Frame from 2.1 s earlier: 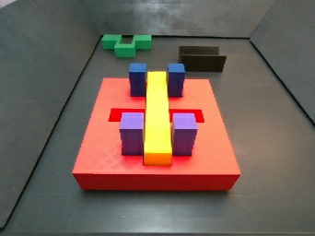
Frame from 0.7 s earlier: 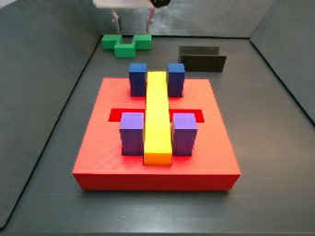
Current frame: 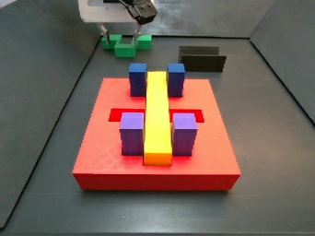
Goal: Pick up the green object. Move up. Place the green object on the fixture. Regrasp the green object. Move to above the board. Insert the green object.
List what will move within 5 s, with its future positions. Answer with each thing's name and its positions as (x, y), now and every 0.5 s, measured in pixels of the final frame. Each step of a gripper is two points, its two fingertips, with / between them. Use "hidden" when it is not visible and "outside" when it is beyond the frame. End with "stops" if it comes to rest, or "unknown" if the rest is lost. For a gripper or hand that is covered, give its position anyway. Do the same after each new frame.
green arch-shaped block: (127, 45) (127, 45) (127, 45) (127, 45) (127, 45) (127, 45) (124, 45) (123, 44) (122, 44) (121, 39) (119, 32)
gripper: (135, 43)/(109, 43) (137, 42)/(111, 43) (136, 47)/(111, 47) (136, 50)/(111, 51) (136, 51)/(110, 51) (135, 52)/(110, 52) (129, 51)/(117, 51) (127, 52)/(116, 52) (126, 52)/(115, 52) (127, 44)/(116, 44) (125, 39)/(112, 39)

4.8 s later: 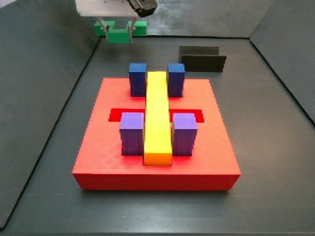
green arch-shaped block: (120, 31) (119, 33) (132, 23) (146, 11) (160, 2) (175, 2) (189, 2) (203, 4) (216, 8) (226, 12) (224, 22)
gripper: (125, 38)/(113, 38) (124, 40)/(112, 40) (139, 30)/(127, 31) (152, 15)/(139, 15) (167, 4)/(153, 4) (183, 3)/(169, 4) (199, 5)/(185, 7) (212, 5)/(197, 7) (227, 5)/(211, 8) (242, 5)/(226, 10) (238, 19)/(221, 21)

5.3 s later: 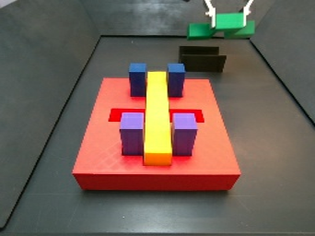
green arch-shaped block: (222, 28) (213, 34) (207, 39) (205, 41) (203, 43) (201, 45) (200, 47) stops
gripper: (235, 26)/(219, 27) (225, 34)/(210, 34) (218, 39)/(203, 40) (215, 38)/(201, 40) (214, 41)/(199, 42) (211, 44)/(197, 45) (209, 48)/(195, 49) (219, 45)/(187, 47) (223, 32)/(190, 35) (225, 28)/(191, 32) (225, 30)/(192, 32)

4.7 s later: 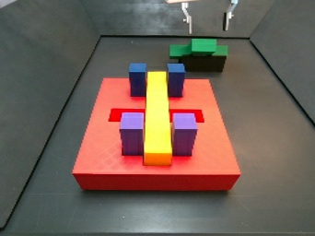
gripper: (225, 28)/(191, 32) (225, 30)/(192, 32) (225, 30)/(191, 31) (223, 28)/(189, 29) (225, 34)/(192, 34) (222, 34)/(189, 35) (219, 42)/(187, 43) (219, 43)/(187, 44) (219, 46)/(188, 47) (217, 49)/(186, 49) (208, 49)/(195, 48)

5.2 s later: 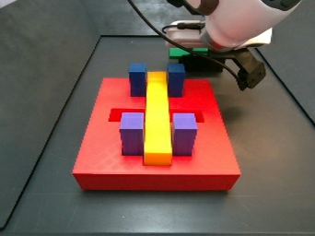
green arch-shaped block: (199, 49) (199, 49) (199, 47) hidden hidden hidden hidden (213, 0) (186, 1) (168, 19) (161, 45)
gripper: (208, 49)/(194, 48) (209, 48)/(195, 48) (208, 48)/(194, 48) (218, 12)/(202, 12) outside outside outside outside outside outside (177, 31)/(150, 29)

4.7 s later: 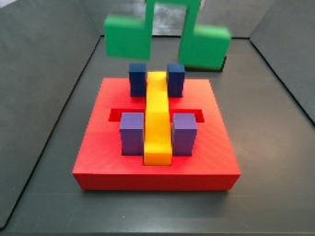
green arch-shaped block: (167, 31) (157, 55) (157, 61) (156, 66) (152, 68) (154, 68) (162, 67) (159, 71) (159, 74) (160, 79) (161, 82)
gripper: (186, 2)/outside (173, 37)/(144, 35) (171, 48)/(143, 46) (170, 49)/(142, 49) (163, 52)/(136, 53) (165, 52)/(138, 53) (175, 51)/(148, 52) (171, 54)/(145, 55) (168, 64)/(143, 63) (167, 65)/(142, 65) (174, 68)/(149, 68)

